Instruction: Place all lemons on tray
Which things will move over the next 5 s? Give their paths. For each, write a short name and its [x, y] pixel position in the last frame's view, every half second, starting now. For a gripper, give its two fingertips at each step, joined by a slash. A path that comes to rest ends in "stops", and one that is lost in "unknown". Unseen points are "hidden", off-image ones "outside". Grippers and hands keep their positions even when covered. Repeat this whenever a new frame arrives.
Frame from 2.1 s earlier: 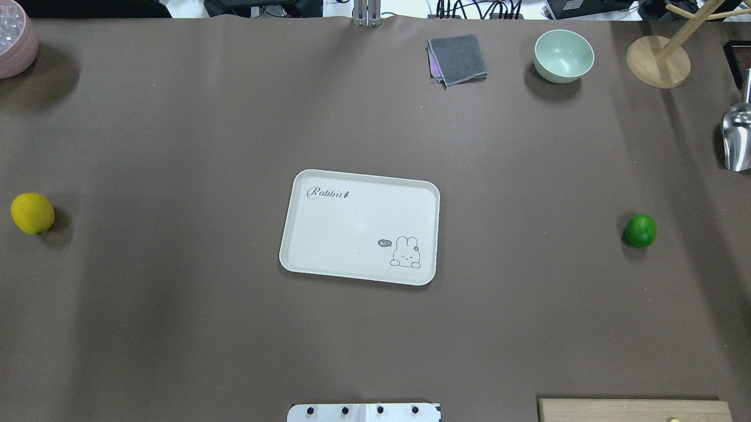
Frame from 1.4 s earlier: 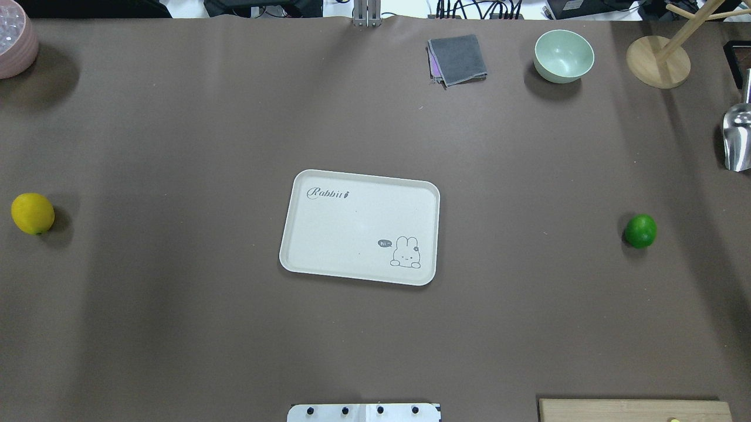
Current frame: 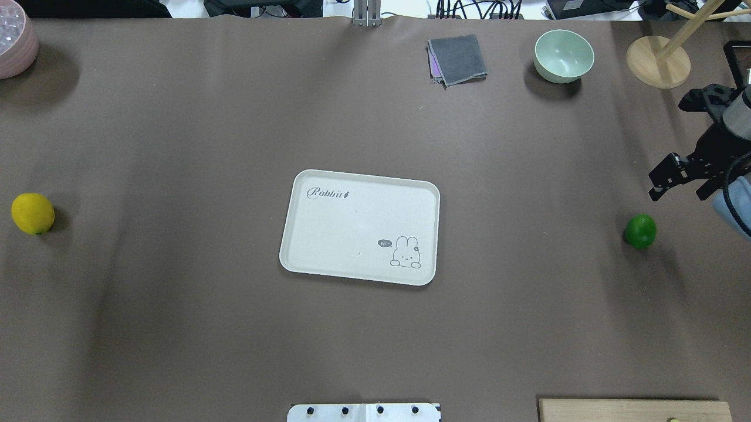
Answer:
yellow lemon: [33, 213] [33, 213] [33, 213] [33, 213] [31, 217] [37, 215] [55, 203] [78, 156] [122, 113] [193, 127] [247, 149]
green lemon: [640, 231] [640, 231] [640, 231] [640, 231] [637, 231] [637, 217] [603, 209] [547, 208] [490, 208] [453, 206] [427, 205]
robot's left gripper: outside outside/[23, 194] [7, 199]/[50, 186] [14, 204]/[56, 193] [17, 215]/[51, 208] [24, 215]/[53, 208] [43, 204]/[73, 197] [64, 158]/[96, 151] [107, 118]/[141, 111] [180, 131]/[215, 122] [233, 155]/[266, 145]
robot's right gripper: [653, 199]/[697, 198] [631, 213]/[672, 210] [624, 225]/[664, 222] [622, 235]/[660, 231] [623, 239]/[649, 236] [620, 225]/[646, 224] [587, 215]/[614, 214] [528, 214]/[556, 215] [474, 214]/[503, 216] [436, 213]/[462, 213] [409, 212]/[435, 210]

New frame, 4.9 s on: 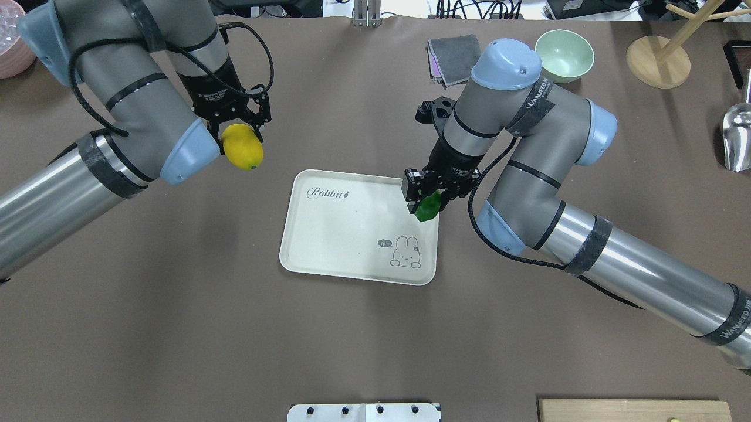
yellow lemon: [242, 145] [277, 172] [303, 200] [319, 225] [327, 239] stops
green lemon: [428, 204] [417, 210] [409, 217] [398, 217] [397, 216] [395, 216] [403, 217] stops
robot's left gripper: [226, 151]/[259, 141] [266, 180]/[297, 168] [286, 200]/[315, 188] [303, 229]/[332, 216] [311, 242]/[338, 229] [308, 241]/[341, 226] [293, 217]/[334, 197] [218, 172]/[262, 155] [110, 162]/[158, 150] [13, 159]/[62, 150] outside
robot's right gripper: [412, 211]/[437, 209] [401, 216]/[426, 213] [392, 226]/[417, 222] [387, 222]/[423, 215] [412, 183]/[450, 179] [446, 156]/[484, 158] [503, 171]/[540, 174] [574, 188]/[610, 189] [651, 182]/[688, 181] [729, 181]/outside outside

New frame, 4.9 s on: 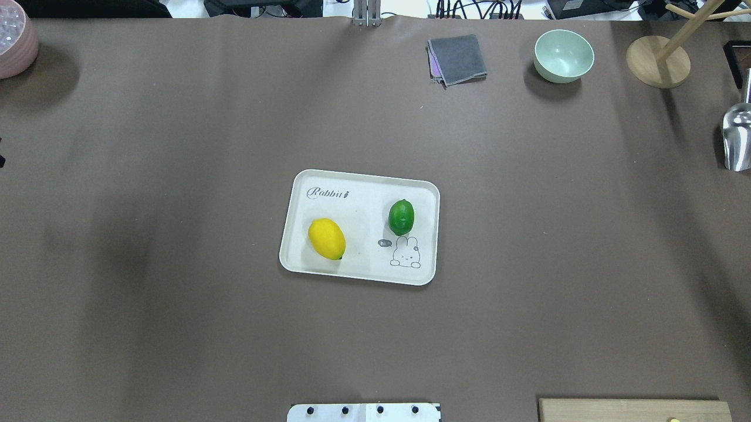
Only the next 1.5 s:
robot's left gripper: outside/[0, 165] outside outside outside

